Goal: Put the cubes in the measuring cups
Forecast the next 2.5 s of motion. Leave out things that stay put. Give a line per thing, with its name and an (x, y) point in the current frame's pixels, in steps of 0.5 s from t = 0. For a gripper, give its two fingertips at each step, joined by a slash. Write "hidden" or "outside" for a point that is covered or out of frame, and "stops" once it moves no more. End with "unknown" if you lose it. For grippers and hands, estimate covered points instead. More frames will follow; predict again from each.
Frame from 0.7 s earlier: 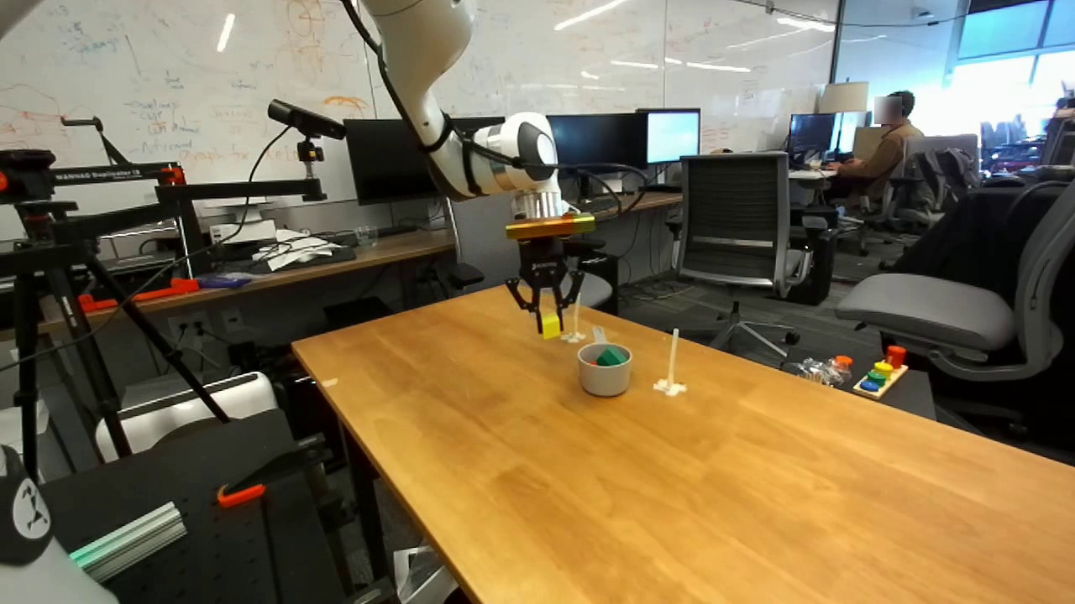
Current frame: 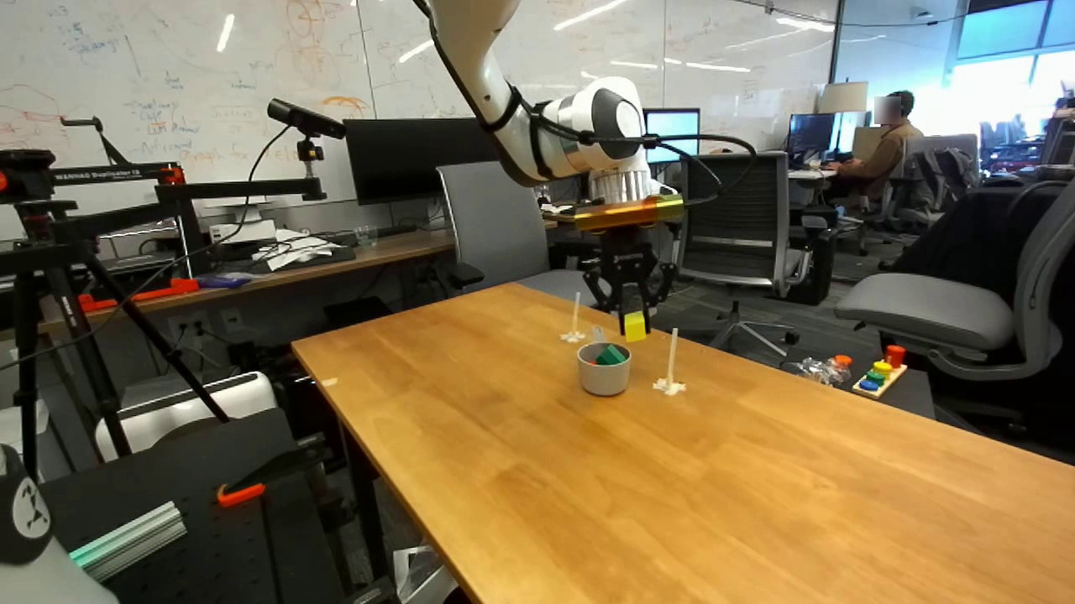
yellow cube: (635, 327) (619, 337) (605, 339) (595, 343) (595, 352) (602, 352)
gripper: (648, 333)/(627, 335) (633, 343)/(613, 344) (617, 344)/(598, 345) (607, 343)/(588, 345) (614, 350)/(580, 352) (625, 344)/(572, 348)

